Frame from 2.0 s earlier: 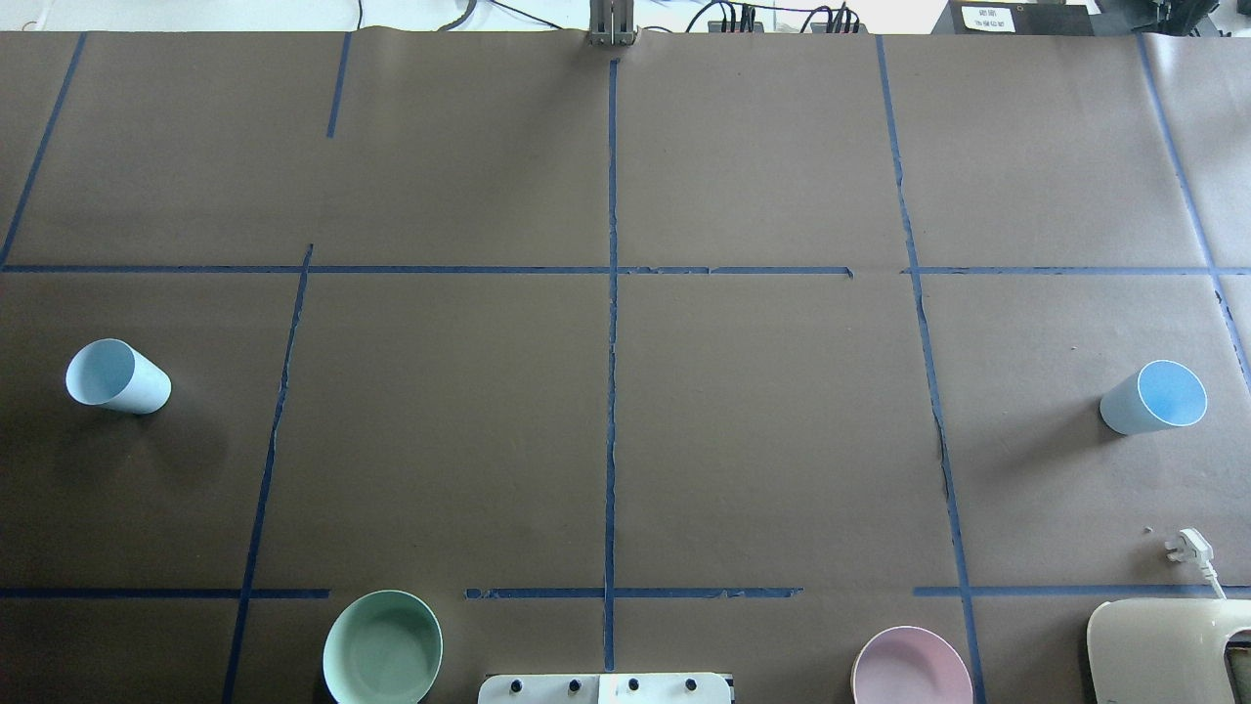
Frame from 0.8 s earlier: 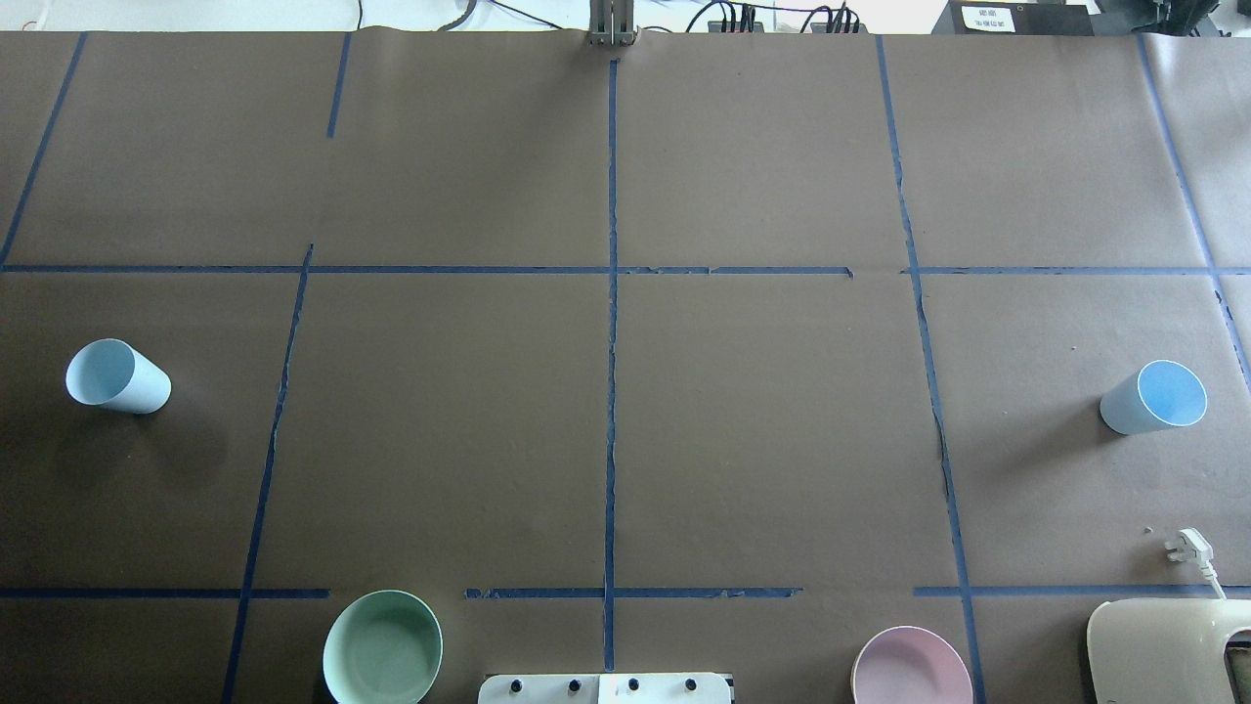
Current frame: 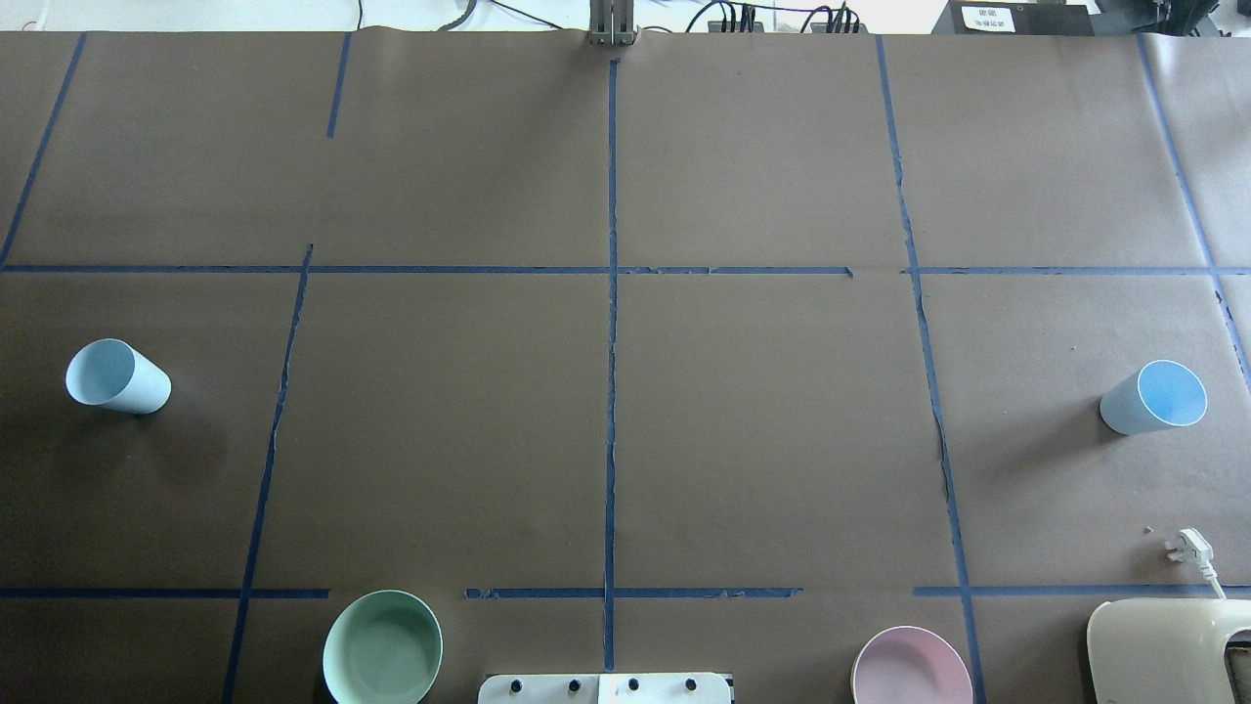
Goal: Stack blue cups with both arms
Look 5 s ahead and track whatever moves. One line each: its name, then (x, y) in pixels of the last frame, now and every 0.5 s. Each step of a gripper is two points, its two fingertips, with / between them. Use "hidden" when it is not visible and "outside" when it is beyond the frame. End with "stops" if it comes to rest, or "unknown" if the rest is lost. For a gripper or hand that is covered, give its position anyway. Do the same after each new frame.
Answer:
pale blue cup: (117, 377) (117, 377) (117, 377) (117, 377) (117, 377) (157, 359) (262, 330) (546, 327) (569, 331) (592, 336) (615, 340)
robot's left gripper: outside outside outside/(31, 352) outside/(65, 371) (27, 379)/(99, 380) (74, 382)/(119, 382) (239, 328)/(242, 328) (518, 333)/(520, 333) (600, 340)/(603, 339) (589, 344)/(591, 344) (584, 347)/(587, 347)

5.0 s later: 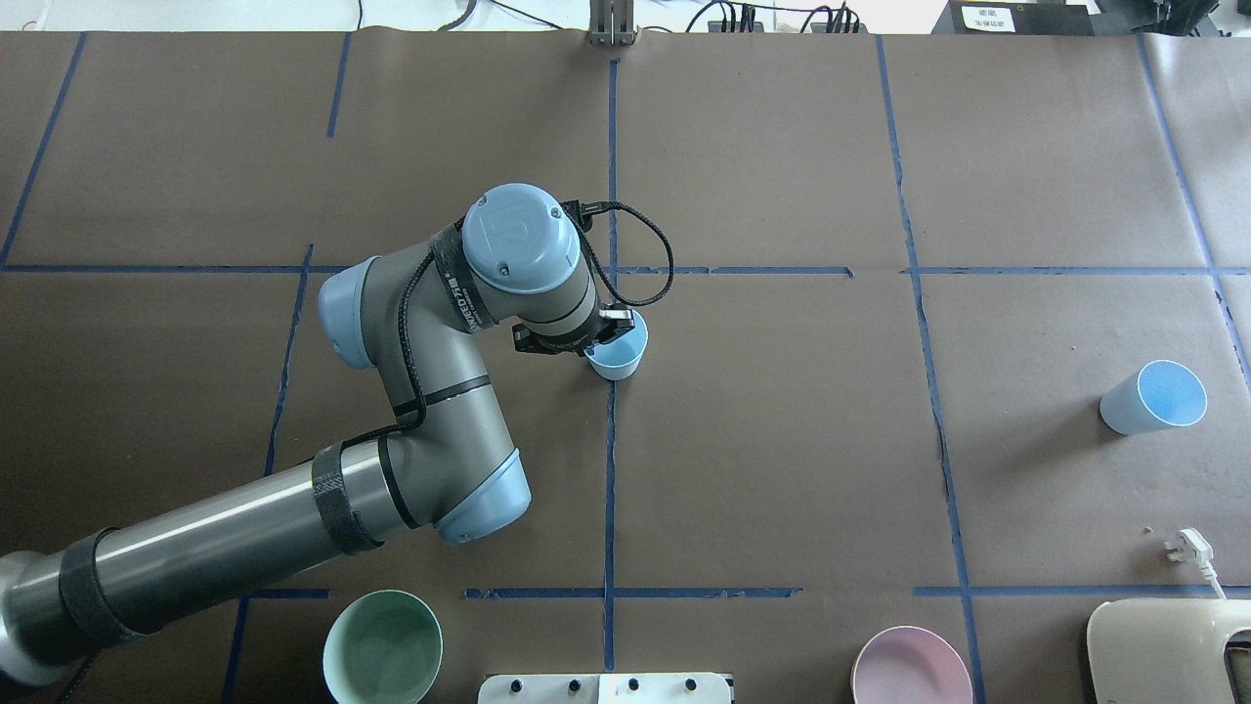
blue cup: (1153, 397) (1153, 397) (1153, 397) (1153, 397) (1153, 397) (1153, 397) (1130, 386) (1048, 332) (817, 281) (649, 298) (626, 311)
robot's left gripper: (584, 347)/(587, 347) (546, 329)/(606, 316) (495, 308)/(571, 289) (489, 303)/(566, 284) (486, 304)/(562, 284) (485, 305)/(560, 285) (479, 305)/(554, 286) (472, 293)/(548, 273) (460, 266)/(536, 245) (419, 238)/(495, 219) (405, 245)/(479, 227)
robot's right gripper: outside outside outside (1195, 382)/outside (1169, 394)/(1230, 387) (1159, 407)/(1215, 400) (1152, 398)/(1169, 395) (1055, 336)/(1057, 336) (825, 290)/(828, 291) (677, 309)/(680, 309) (643, 324)/(646, 325)

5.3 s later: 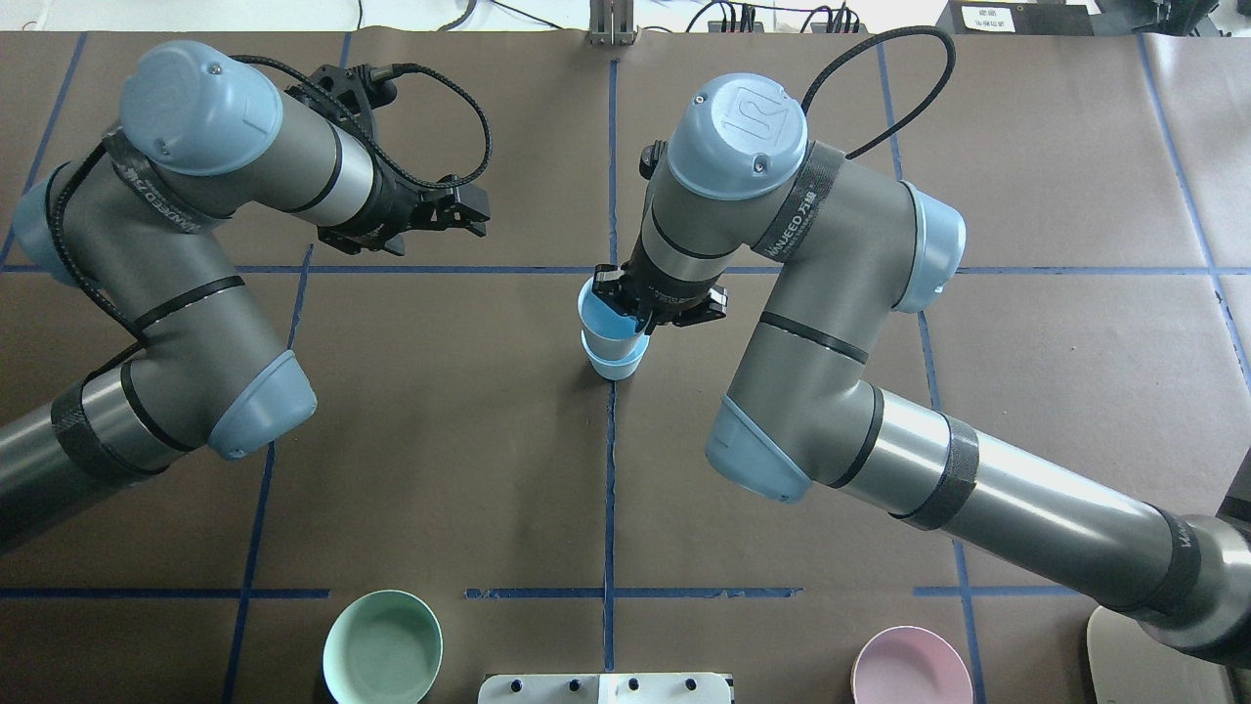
robot's left gripper: (405, 245)/(479, 227) (406, 245)/(480, 227) (407, 245)/(481, 227) (398, 246)/(472, 229) (243, 240)/(317, 250) outside outside outside outside outside outside
robot's right gripper: (642, 326)/(645, 326) (643, 325)/(646, 325) (633, 326)/(655, 329) (625, 301)/(701, 313) (817, 239)/(899, 240) (1074, 236)/(1151, 218) outside outside outside stops

